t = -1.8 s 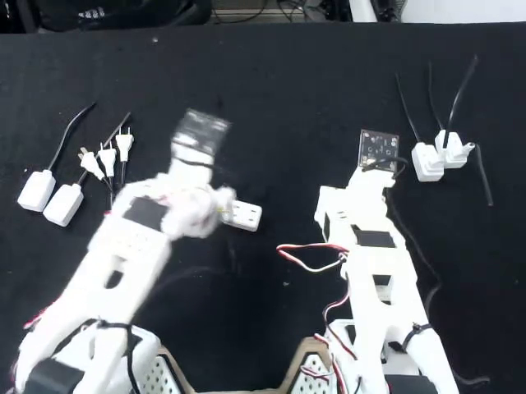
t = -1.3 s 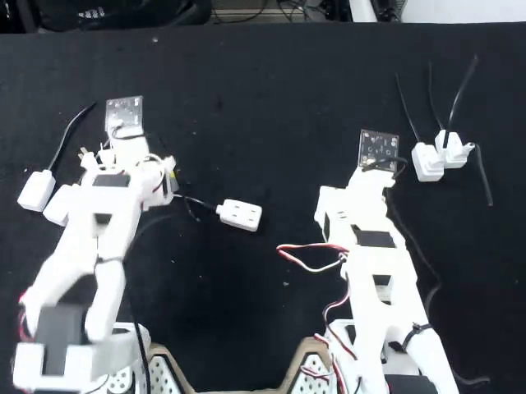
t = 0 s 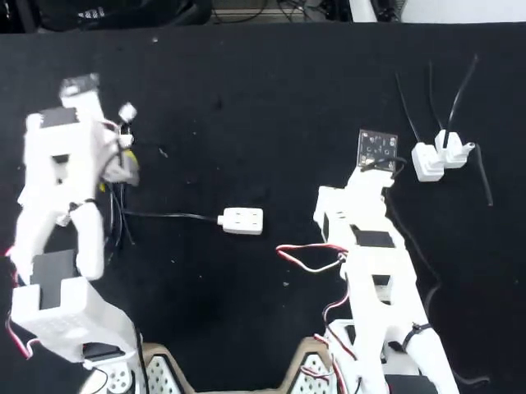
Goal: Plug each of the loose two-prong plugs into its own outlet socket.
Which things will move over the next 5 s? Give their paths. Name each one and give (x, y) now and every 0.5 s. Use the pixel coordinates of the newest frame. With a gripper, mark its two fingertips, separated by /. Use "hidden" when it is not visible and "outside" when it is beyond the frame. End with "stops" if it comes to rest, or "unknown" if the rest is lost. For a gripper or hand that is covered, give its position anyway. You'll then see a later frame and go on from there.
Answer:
white two-prong plug: hidden (90, 163) (90, 162) (89, 160) hidden hidden hidden hidden hidden (284, 239) (282, 243)
white two-prong plug: hidden (108, 159) (102, 156) (97, 153) hidden hidden hidden hidden hidden (92, 154) (92, 154)
left gripper: (103, 189)/(133, 163) (89, 166)/(108, 154) (87, 163)/(103, 155) (85, 161)/(98, 156) (93, 160)/(105, 157) (109, 161)/(122, 157) (125, 161)/(139, 158) (171, 182)/(187, 181) (225, 209)/(242, 209) (253, 227)/(274, 229) (178, 211)/(209, 213)
right gripper: (344, 213)/(358, 214) (344, 213)/(358, 214) (344, 213)/(358, 214) (344, 213)/(358, 214) (344, 213)/(358, 214) (344, 213)/(358, 214) (344, 213)/(358, 214) (344, 213)/(358, 214) (344, 213)/(358, 214) (339, 215)/(353, 215) (313, 220)/(329, 219)

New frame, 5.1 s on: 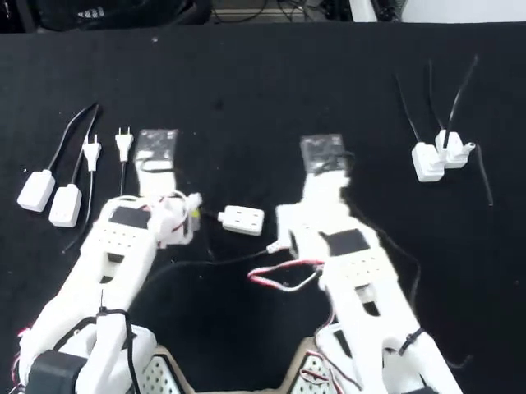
white two-prong plug: (281, 244) (281, 244) (281, 244) (281, 244) (281, 244) (281, 244) (281, 244) (285, 245) (306, 245) (316, 240) (314, 237)
right gripper: (307, 222)/(324, 220) (298, 227)/(316, 227) (286, 233)/(306, 234) (275, 236)/(300, 240) (281, 233)/(306, 243) (281, 232)/(303, 246) (277, 233)/(296, 248) (279, 236)/(296, 249) (299, 237)/(315, 244) (308, 234)/(324, 237) (306, 233)/(322, 233)

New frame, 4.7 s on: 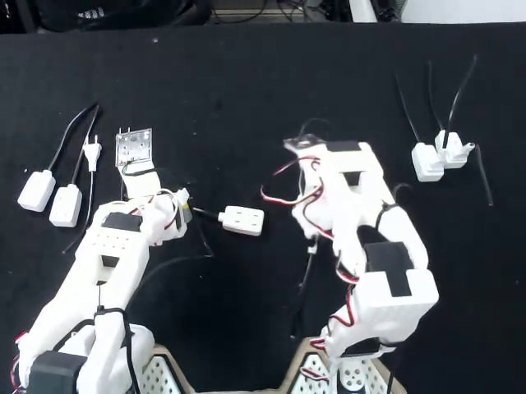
white two-prong plug: (315, 237) (313, 237) (311, 237) (309, 236) (306, 196) (296, 215) (290, 240) (289, 239) (288, 238) (289, 242) hidden
right gripper: (307, 233)/(324, 234) (305, 234)/(322, 233) (303, 234)/(319, 232) (301, 235)/(317, 231) (299, 198)/(310, 187) (291, 220)/(300, 208) (286, 245)/(295, 233) (285, 244)/(294, 233) (284, 243)/(293, 231) (284, 247)/(294, 235) (271, 241)/(280, 230)

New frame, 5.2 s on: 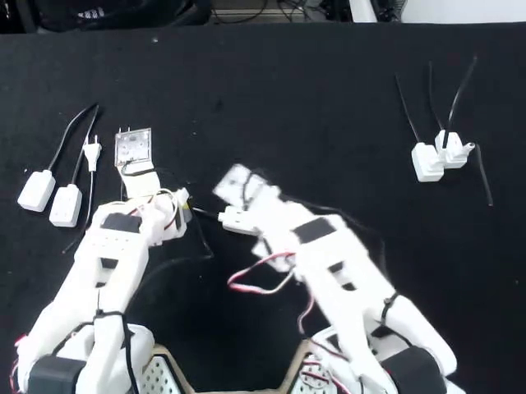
left gripper: (154, 205)/(187, 204) (159, 203)/(191, 201) (163, 201)/(196, 198) (164, 200)/(197, 197) (164, 199)/(197, 196) (164, 198)/(197, 195) (164, 198)/(196, 196) (164, 198)/(196, 196) (164, 199)/(196, 197) (164, 199)/(196, 197) (152, 201)/(183, 195)
right gripper: (261, 236)/(271, 226) (240, 238)/(250, 227) (220, 239)/(229, 228) (213, 238)/(222, 227) (210, 237)/(219, 227) (209, 237)/(219, 226) (209, 237)/(219, 226) (209, 237)/(219, 226) (208, 237)/(219, 225) (208, 237)/(218, 225) (207, 243)/(217, 231)

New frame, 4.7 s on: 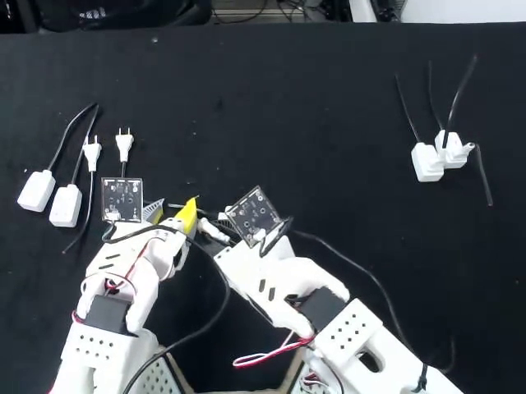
white two-prong plug: (213, 231) (212, 241) (211, 251) (210, 261) hidden hidden hidden hidden hidden (294, 234) (292, 246)
left gripper: (164, 199)/(196, 197) (144, 201)/(175, 194) (124, 203)/(153, 190) (104, 205)/(132, 187) (91, 207)/(118, 186) (84, 208)/(109, 185) stops
right gripper: (208, 237)/(218, 225) (207, 247)/(217, 235) (206, 256)/(217, 245) (205, 265)/(216, 255) (204, 265)/(214, 254) (203, 264)/(213, 253) (202, 263)/(212, 253) (210, 261)/(219, 250) (247, 251)/(254, 239) (284, 242)/(290, 229) (288, 252)/(296, 239)

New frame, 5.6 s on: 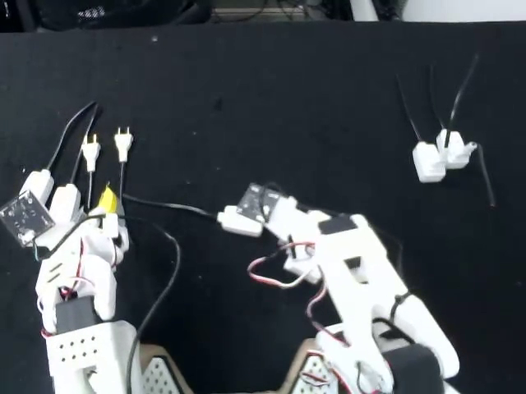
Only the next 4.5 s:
left gripper: (82, 207)/(108, 185) (82, 207)/(108, 185) (82, 207)/(108, 185) (82, 207)/(108, 185) (94, 204)/(121, 184) (125, 204)/(154, 192) (164, 209)/(194, 205) (173, 209)/(199, 213) stops
right gripper: (288, 254)/(296, 242) (291, 253)/(300, 241) (295, 252)/(303, 240) (297, 251)/(306, 240) (261, 242)/(270, 231) (223, 241)/(232, 229) (201, 248)/(210, 236) stops

